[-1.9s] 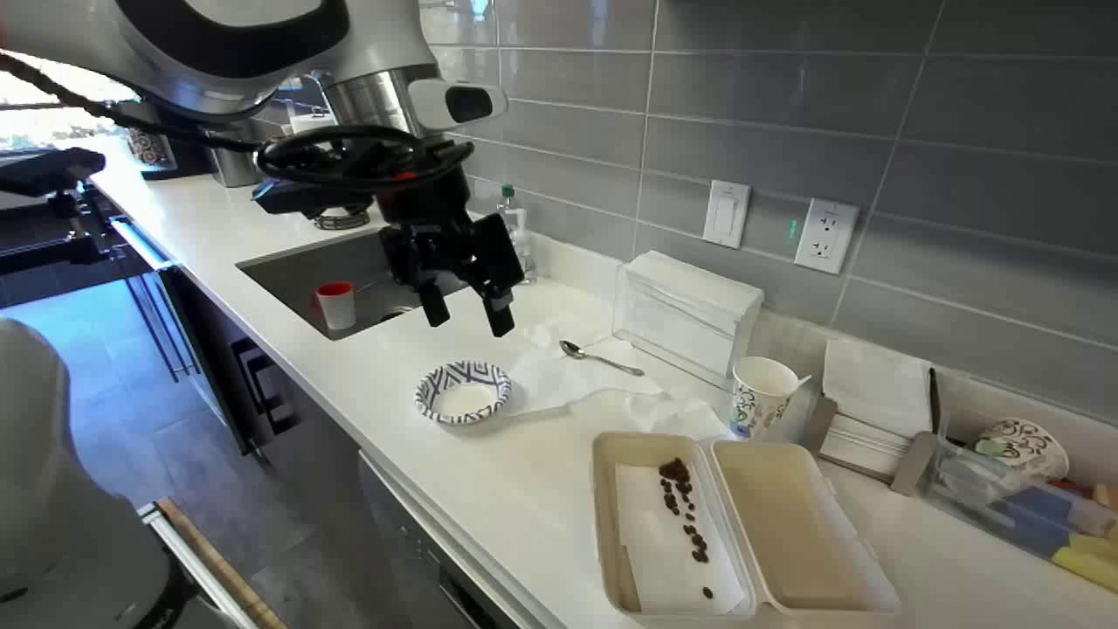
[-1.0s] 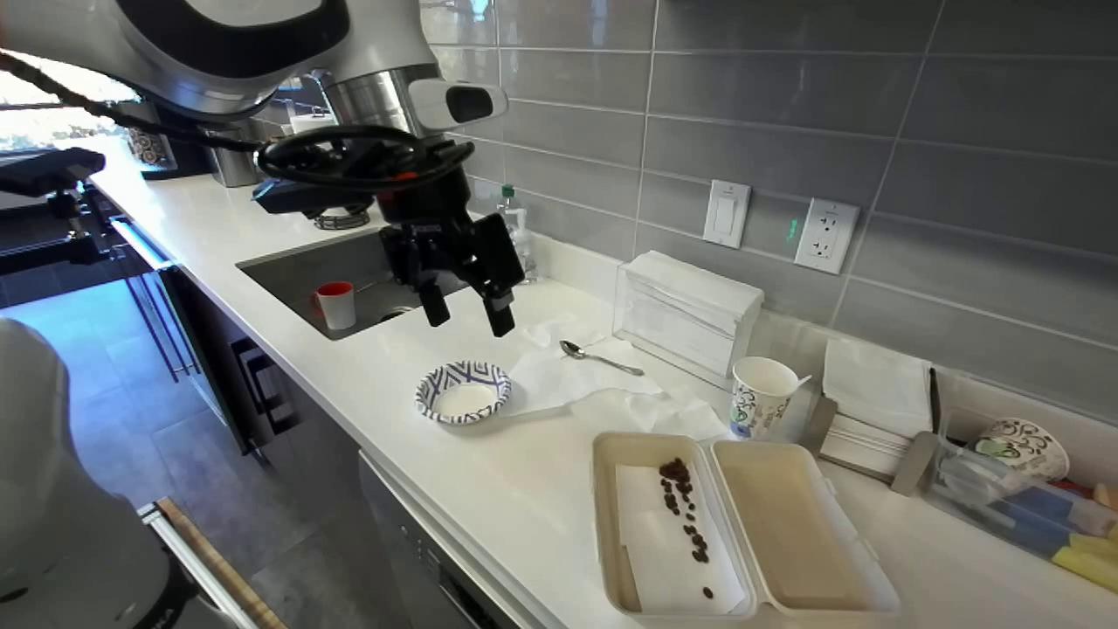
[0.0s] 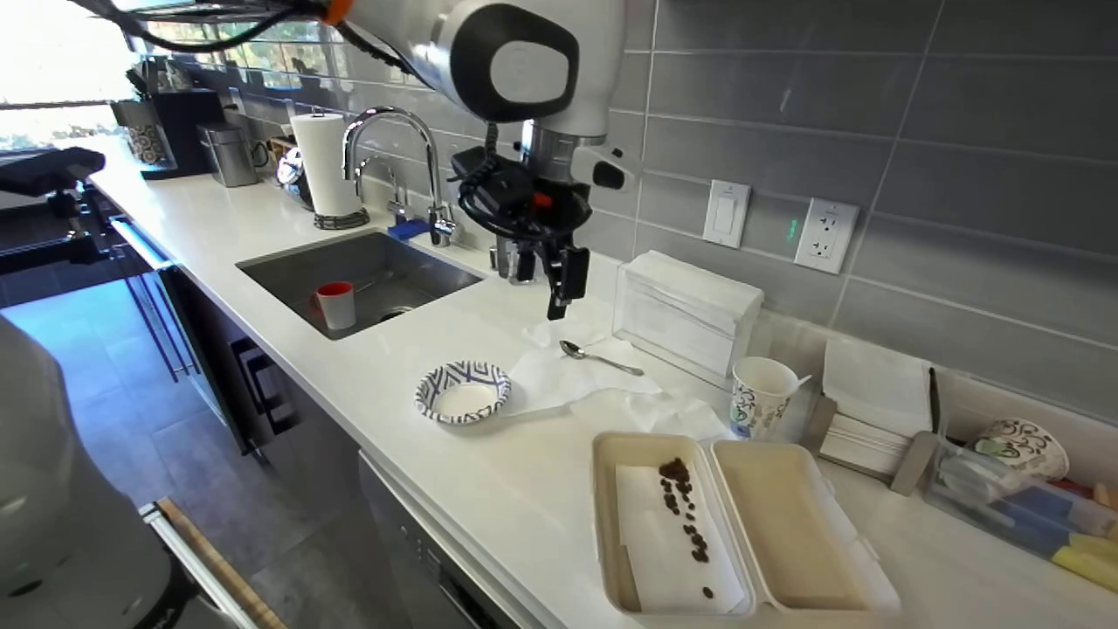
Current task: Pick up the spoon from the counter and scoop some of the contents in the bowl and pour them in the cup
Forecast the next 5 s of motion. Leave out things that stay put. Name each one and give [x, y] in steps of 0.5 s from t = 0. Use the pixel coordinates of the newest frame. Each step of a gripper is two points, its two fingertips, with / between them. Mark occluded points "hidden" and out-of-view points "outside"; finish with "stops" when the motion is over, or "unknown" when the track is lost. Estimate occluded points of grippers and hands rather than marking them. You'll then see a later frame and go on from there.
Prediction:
gripper: [556, 319]/[527, 283] [563, 325]/[556, 288] [565, 337]/[575, 302] [567, 342]/[582, 311] [571, 352]/[587, 320] [583, 364]/[599, 334] [591, 358]/[601, 339] [595, 363]/[602, 348] [594, 353]/[595, 350] stops

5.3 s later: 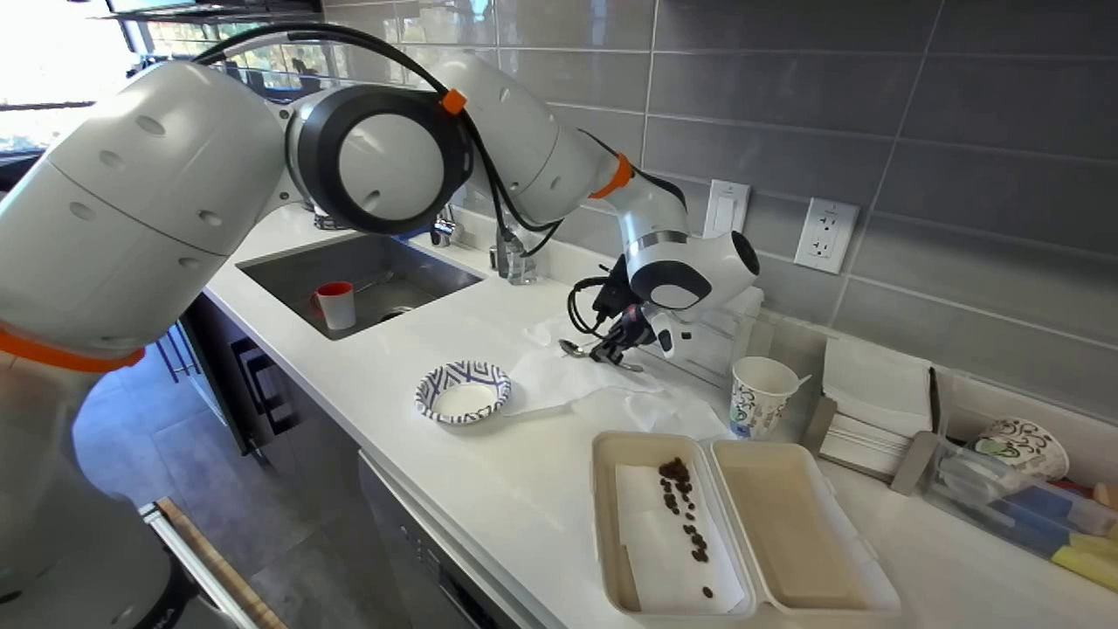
metal spoon: [599, 356] [591, 348] [586, 354] [604, 379] [630, 413] [644, 452] [659, 486] [683, 552] [706, 584] [724, 598] [728, 594]
gripper: [593, 359]/[594, 356] [587, 347]/[588, 344] [576, 348]/[579, 346] [589, 378]/[593, 376] [619, 402]/[624, 400] [627, 441]/[632, 440] [644, 468]/[650, 468] [666, 533]/[673, 534] [699, 573]/[706, 574] [714, 592]/[722, 594] [722, 587]/[729, 589]

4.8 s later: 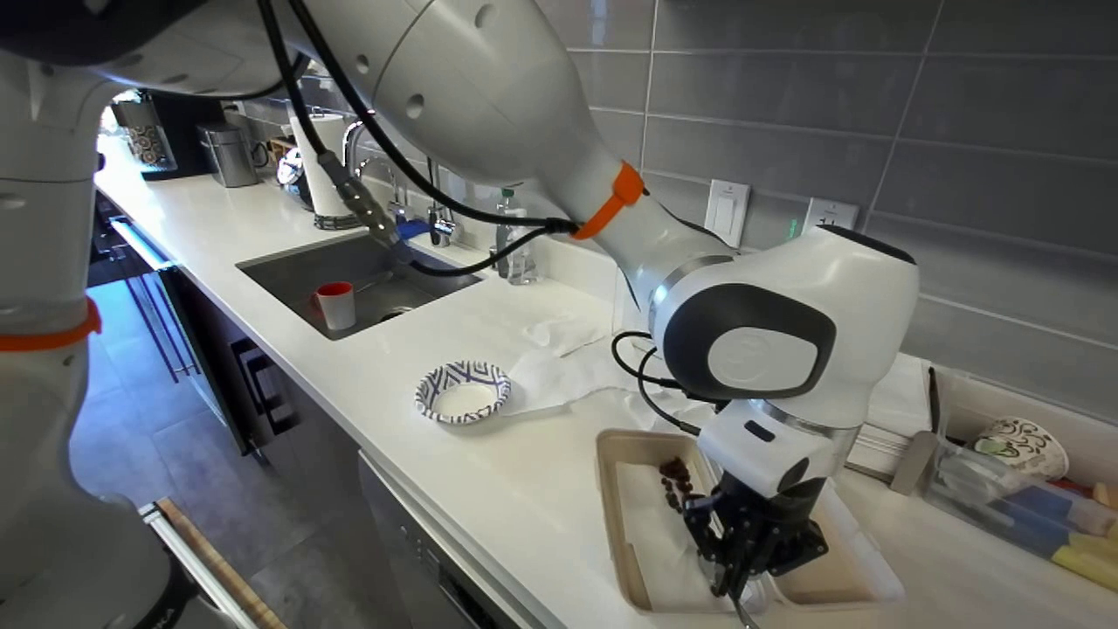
metal spoon: [728, 596] [728, 593] [732, 591] [734, 582] [733, 566] [730, 550] [725, 535] [721, 525] [718, 508] [716, 493] [715, 479]
beige clamshell takeout container: [741, 524] [736, 526] [735, 526] [736, 522] [737, 518] [737, 516] [737, 515] [737, 515] [742, 515] [745, 511] [745, 502]
dark coffee beans: [687, 501] [685, 503] [685, 503] [686, 501] [686, 498] [684, 492] [682, 488] [681, 485] [684, 480] [685, 473] [686, 464]
gripper: [722, 590]/[729, 592] [716, 588]/[724, 590] [725, 591]/[733, 592] [724, 583]/[731, 584] [725, 564]/[732, 565] [719, 551]/[726, 552] [713, 533]/[719, 534] [710, 523]/[716, 523] [708, 506]/[714, 506] [708, 492]/[714, 492] [706, 474]/[712, 474]

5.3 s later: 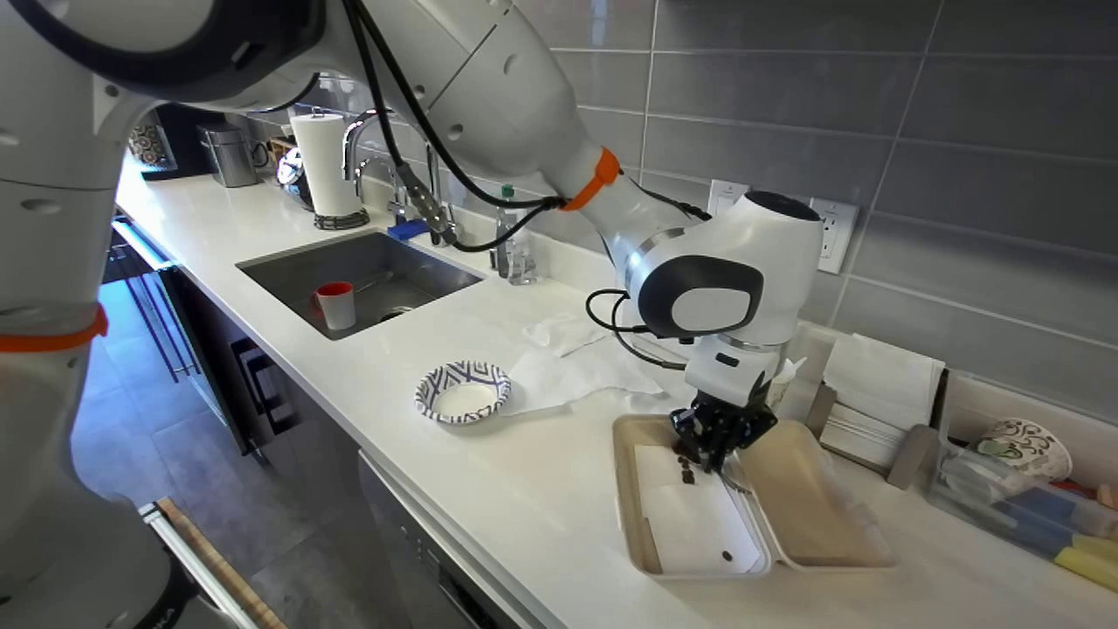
metal spoon: [715, 470] [715, 473] [718, 477] [732, 463] [748, 441] [764, 419] [781, 399] [798, 380] [810, 365] stops
gripper: [706, 469]/[712, 468] [705, 472]/[711, 471] [706, 474]/[711, 473] [715, 464]/[720, 463] [723, 448]/[729, 447] [748, 417]/[754, 415] [771, 374]/[777, 373] [786, 373]/[792, 372] [804, 367]/[809, 365] stops

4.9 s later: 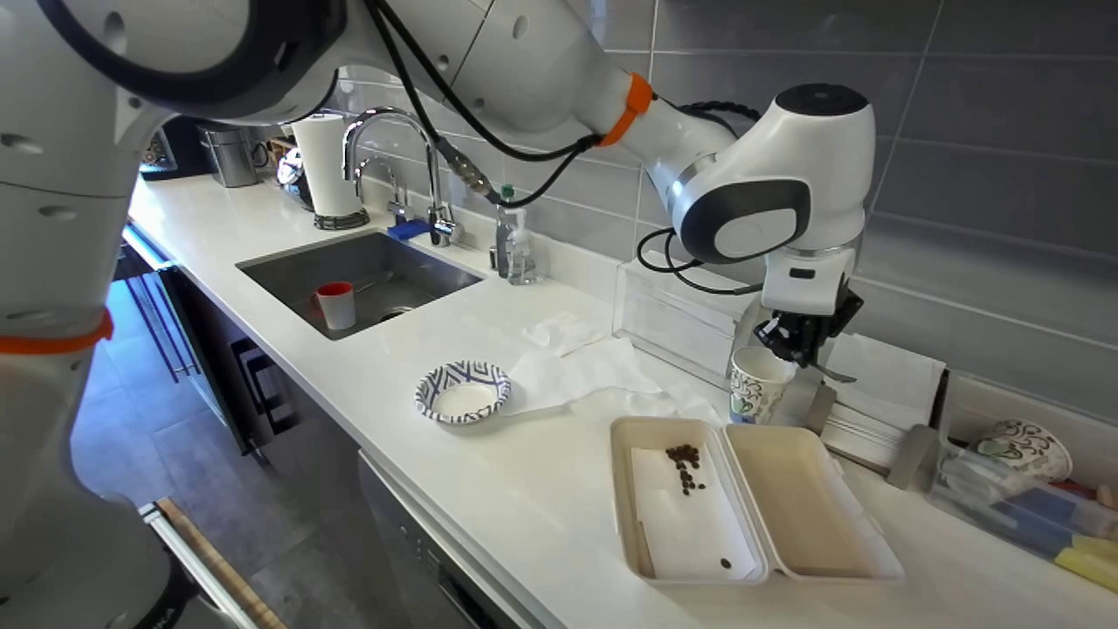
metal spoon: [807, 360] [800, 360] [799, 358] [797, 356] [797, 349] [799, 339] [809, 330] [810, 324] [807, 322] [800, 311] [793, 308]
gripper: [802, 365]/[807, 362] [798, 364]/[803, 361] [795, 369]/[800, 366] [797, 364]/[802, 361] [799, 355]/[804, 351] [794, 343]/[797, 339] [802, 338]/[806, 334] [806, 331]/[809, 326] [802, 330]/[805, 326] [795, 315]/[798, 311] [786, 316]/[790, 312]

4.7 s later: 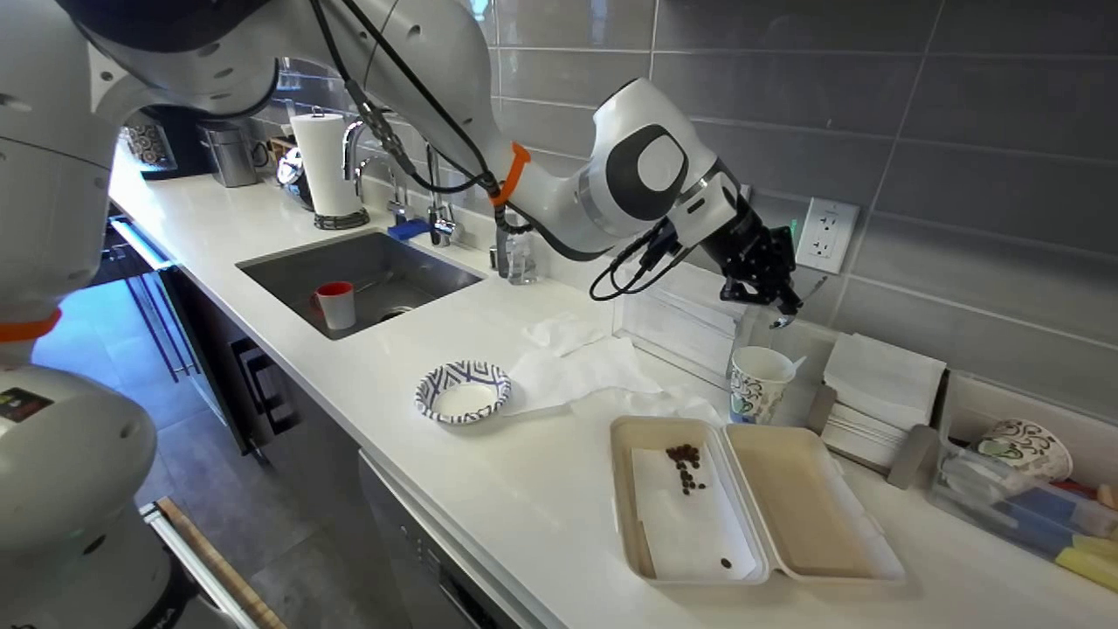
metal spoon: [797, 306] [792, 309] [768, 296] [734, 288] [681, 290] [634, 295] [638, 334] [628, 339] [617, 349] [610, 358] [611, 362]
gripper: [791, 313]/[794, 309] [786, 317]/[789, 313] [773, 303]/[776, 298] [728, 294]/[731, 290] [676, 291]/[679, 288] [626, 297]/[628, 294] [628, 333]/[631, 330] [622, 340]/[624, 337] [608, 350]/[610, 347] [605, 359]/[608, 355] [604, 363]/[619, 341]

